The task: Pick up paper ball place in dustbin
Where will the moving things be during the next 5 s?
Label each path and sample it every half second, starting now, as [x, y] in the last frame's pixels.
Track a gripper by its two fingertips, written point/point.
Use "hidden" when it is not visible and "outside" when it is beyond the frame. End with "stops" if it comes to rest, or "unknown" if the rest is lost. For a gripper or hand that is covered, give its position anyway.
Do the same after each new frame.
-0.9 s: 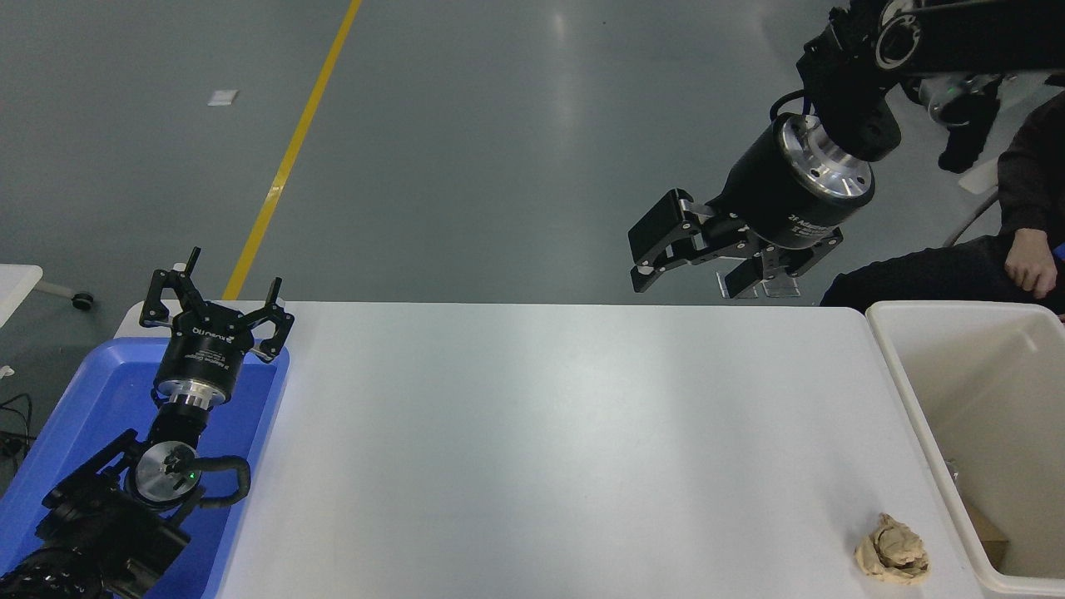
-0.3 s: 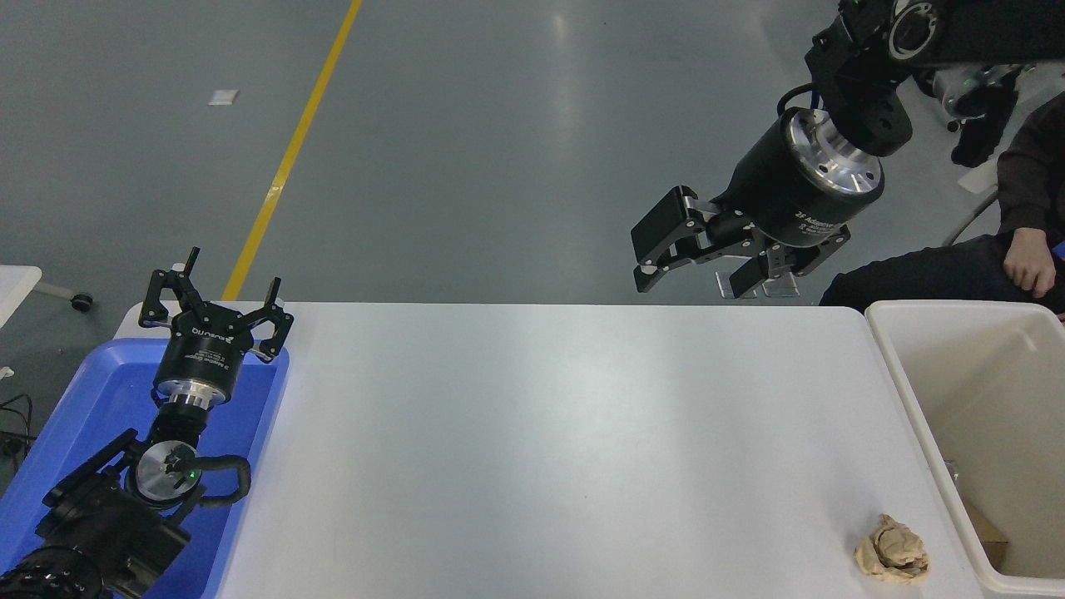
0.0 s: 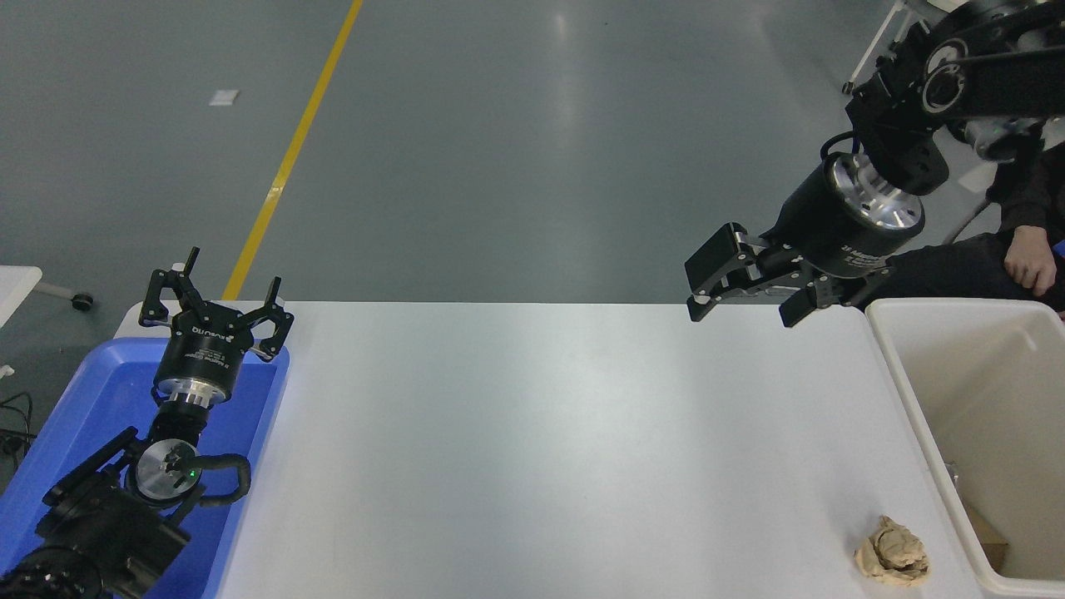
crumpled brown paper ball: [894, 551] [894, 551] [894, 551] [894, 551] [894, 543] [929, 485] [993, 373] [1024, 314] hidden hidden [1048, 423]
robot's right gripper: [693, 311]/[778, 318] [870, 440]/[952, 452] [902, 528]/[979, 547] [874, 547]/[947, 565] [881, 552]/[881, 552] [928, 487]/[928, 487] [989, 369]/[989, 369] [1018, 302]/[1018, 302] outside outside [1062, 433]/[1062, 433]

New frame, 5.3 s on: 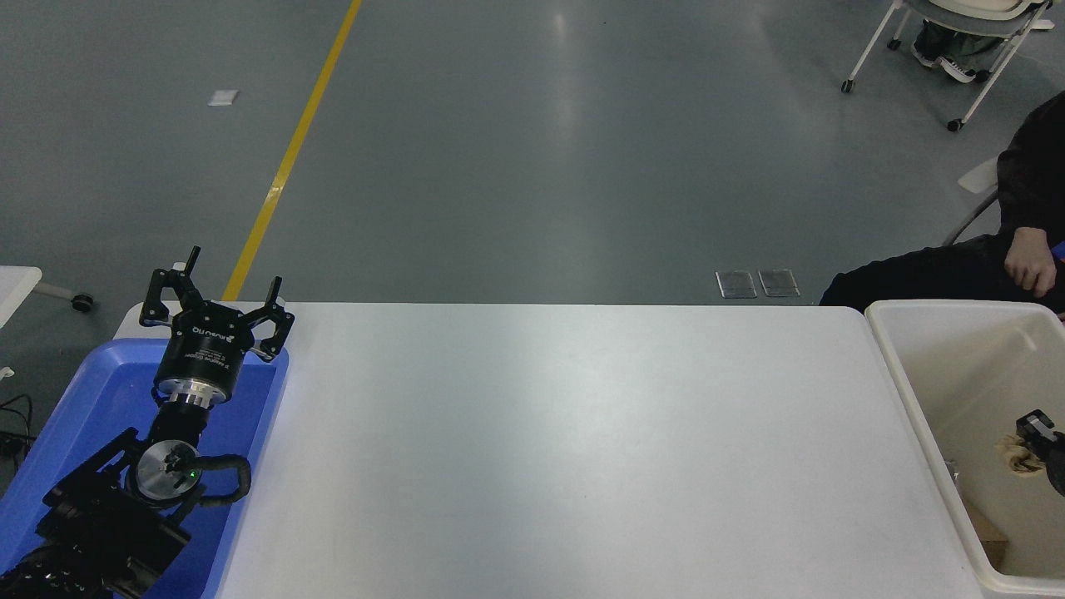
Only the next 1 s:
robot's right gripper: [1020, 425]/outside [1014, 416]/[1063, 475] [939, 330]/[1005, 366]

